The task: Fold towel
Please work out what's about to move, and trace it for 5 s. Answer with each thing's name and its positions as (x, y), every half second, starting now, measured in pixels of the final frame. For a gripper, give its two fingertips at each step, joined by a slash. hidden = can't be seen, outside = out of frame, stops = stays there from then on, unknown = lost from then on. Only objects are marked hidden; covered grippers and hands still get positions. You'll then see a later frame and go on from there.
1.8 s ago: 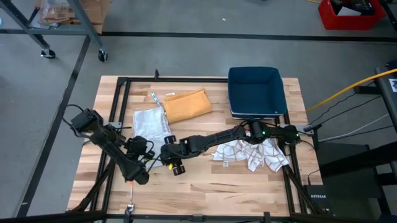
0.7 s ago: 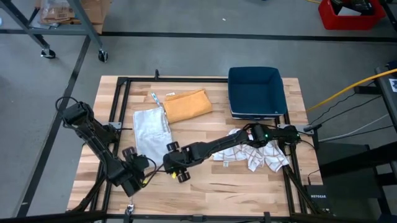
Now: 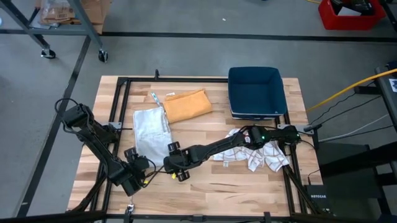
white towel: (153, 138) (155, 153) (158, 169) (159, 179) (157, 181) (154, 182) (153, 182) (151, 177) (149, 175) (147, 174) (146, 174)
robot's left gripper: (142, 160)/(145, 169) (146, 169)/(146, 169) (153, 198)/(154, 198) (152, 211)/(152, 212) (145, 190)/(145, 190) (144, 205)/(144, 205) (142, 194)/(142, 194) (137, 177)/(137, 177) (132, 171)/(134, 173) (126, 168)/(129, 171) (128, 158)/(130, 160)
robot's right gripper: (173, 164)/(171, 157) (174, 166)/(174, 165) (187, 188)/(186, 188) (182, 194)/(181, 193) (171, 176)/(171, 175) (176, 195)/(176, 194) (168, 184)/(168, 183) (166, 165)/(166, 164) (162, 157)/(162, 155) (161, 157)/(161, 148) (154, 168)/(154, 159)

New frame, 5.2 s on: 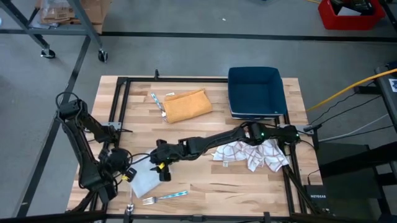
white towel: (145, 173) (146, 167) (153, 151) (154, 146) (154, 144) (154, 143) (154, 143) (154, 143) (154, 143) (155, 143) (163, 143)
blue-handled fork: (165, 197) (165, 197) (165, 197) (165, 195) (161, 186) (152, 174) (145, 171) (140, 173) (136, 176) (135, 175) hidden
robot's left gripper: (128, 158)/(130, 159) (137, 180)/(138, 182) (153, 197)/(153, 199) (162, 204)/(163, 206) (158, 188)/(159, 190) (143, 172)/(144, 173) (157, 169)/(158, 171) (163, 174)/(164, 175) (147, 188)/(148, 190) (152, 180)/(152, 182) (155, 168)/(156, 170)
robot's right gripper: (150, 170)/(150, 161) (154, 166)/(154, 158) (161, 150)/(163, 143) (160, 144)/(163, 138) (161, 138)/(163, 132) (170, 140)/(172, 133) (166, 138)/(168, 132) (166, 139)/(168, 132) (168, 141)/(170, 134) (161, 134)/(163, 127) (173, 142)/(175, 136)

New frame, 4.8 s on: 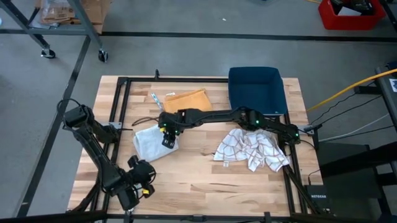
white towel: (155, 143) (174, 142) stops
robot's left gripper: (154, 171)/(155, 173) (151, 163)/(152, 164) (147, 153)/(148, 153) (152, 149)/(154, 149) (145, 139)/(145, 140) (143, 138)/(143, 138) (142, 137)/(142, 137) (151, 146)/(151, 146) (150, 146)/(150, 146) (149, 145)/(150, 146) (153, 144)/(159, 146)
robot's right gripper: (164, 139)/(167, 132) (188, 141)/(191, 134) (185, 142)/(187, 135) (197, 141)/(198, 134) (202, 137)/(203, 129) (208, 118)/(210, 109) (234, 107)/(240, 101) (205, 132)/(210, 129) (203, 144)/(208, 141) (199, 142)/(204, 139) (198, 139)/(203, 137)

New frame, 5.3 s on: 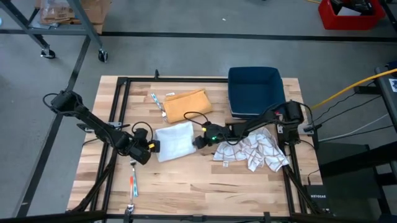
white towel: (174, 142) (168, 142) (166, 142) (170, 134) (174, 120) (177, 106) (181, 96) (185, 102) (184, 104) stops
robot's left gripper: (153, 145)/(159, 145) (152, 145)/(158, 145) (159, 146)/(159, 146) (167, 137)/(167, 137) (174, 119)/(174, 119) (177, 104)/(178, 104) (178, 98)/(178, 98) (177, 104)/(177, 104) (171, 105)/(175, 105) (170, 96)/(173, 96) (171, 95)/(173, 96)
robot's right gripper: (193, 143)/(197, 142) (179, 145)/(184, 143) (178, 144)/(179, 144) (176, 135)/(176, 135) (180, 117)/(180, 116) (182, 106)/(183, 106) (187, 98)/(188, 98) (196, 105)/(197, 105) (194, 110)/(198, 109) (198, 108)/(203, 105) (187, 98)/(192, 95)

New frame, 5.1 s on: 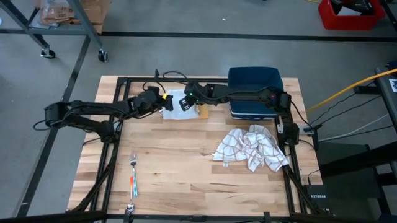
robot's left gripper: (171, 96)/(173, 97) (171, 104)/(172, 105) (174, 96)/(174, 96) (172, 115)/(173, 115) (174, 137)/(174, 137) (176, 145)/(176, 145) stops
robot's right gripper: (186, 99)/(191, 96) (188, 108)/(193, 105) (188, 101)/(193, 97) (206, 119)/(208, 112) (232, 146)/(232, 139) (249, 162)/(247, 154) (251, 163)/(248, 156) (252, 162)/(250, 155) (245, 161)/(245, 160) (245, 161)/(244, 160) (246, 164)/(244, 156)

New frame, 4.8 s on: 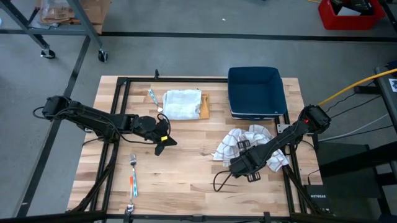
checked dish towel: (251, 148) (251, 148) (249, 149) (240, 150) (229, 148) (223, 146) (218, 143) (215, 143) (213, 143) (211, 146) (209, 149)
robot's left gripper: (177, 144)/(177, 144) (177, 144)/(177, 144) (177, 143)/(177, 144) (178, 143)/(178, 143) (180, 146)/(180, 146) (183, 138)/(183, 138) (190, 137)/(190, 137) (209, 135)/(209, 140) (210, 138)/(211, 143) (209, 149)/(209, 149) (201, 161)/(201, 161)
robot's right gripper: (246, 164)/(244, 159) (249, 162)/(247, 155) (242, 163)/(242, 163) (228, 153)/(228, 152) (223, 120)/(223, 120) (221, 109)/(221, 109) (216, 112)/(216, 112) (210, 116)/(210, 116) (209, 116)/(209, 116) (209, 113)/(209, 113) (219, 108)/(219, 108)

